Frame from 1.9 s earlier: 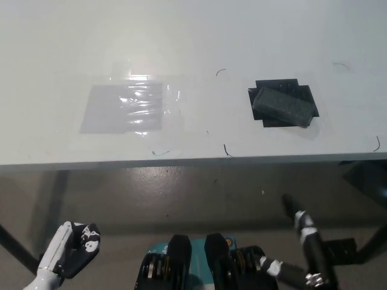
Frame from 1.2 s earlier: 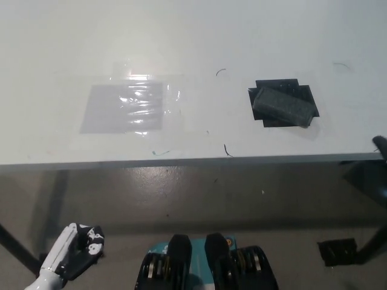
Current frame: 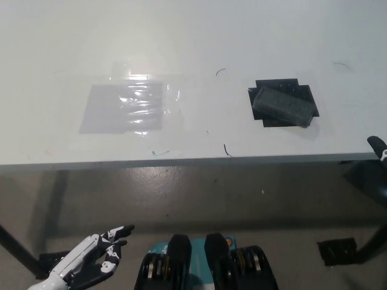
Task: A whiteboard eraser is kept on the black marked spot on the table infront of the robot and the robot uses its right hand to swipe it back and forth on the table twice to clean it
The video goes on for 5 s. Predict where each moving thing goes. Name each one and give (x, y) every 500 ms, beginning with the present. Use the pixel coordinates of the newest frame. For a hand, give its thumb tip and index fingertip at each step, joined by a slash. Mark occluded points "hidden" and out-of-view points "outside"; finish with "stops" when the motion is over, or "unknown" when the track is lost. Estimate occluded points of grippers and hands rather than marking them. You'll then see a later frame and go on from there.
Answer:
left robot hand: (126, 242)/(134, 227) (118, 239)/(126, 224) (119, 244)/(126, 227) (118, 245)/(125, 229) (117, 244)/(123, 228) (116, 248)/(122, 232) (116, 251)/(122, 234) (114, 255)/(121, 238) (111, 256)/(118, 240) stops
right robot hand: (369, 138)/(386, 97) (367, 138)/(386, 97) (368, 147)/(386, 104) (366, 149)/(386, 105) (358, 128)/(386, 81) (327, 68)/(377, 17) (285, 57)/(314, 0) (276, 96)/(282, 51) (279, 123)/(282, 80) (279, 127)/(282, 87) (274, 121)/(282, 86)

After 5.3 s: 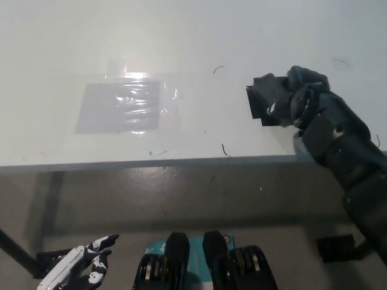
dark whiteboard eraser: (279, 98) (236, 104) (170, 123) (214, 117) (340, 101) (386, 101) (306, 98) (235, 97) (254, 96) (288, 90) (287, 82)
right robot hand: (268, 112)/(284, 81) (225, 118)/(239, 89) (160, 139)/(173, 107) (203, 131)/(217, 98) (332, 115)/(342, 82) (386, 118)/(386, 85) (305, 113)/(314, 85) (236, 111)/(250, 86) (258, 112)/(272, 86) (288, 104)/(308, 72) (273, 90)/(308, 41)

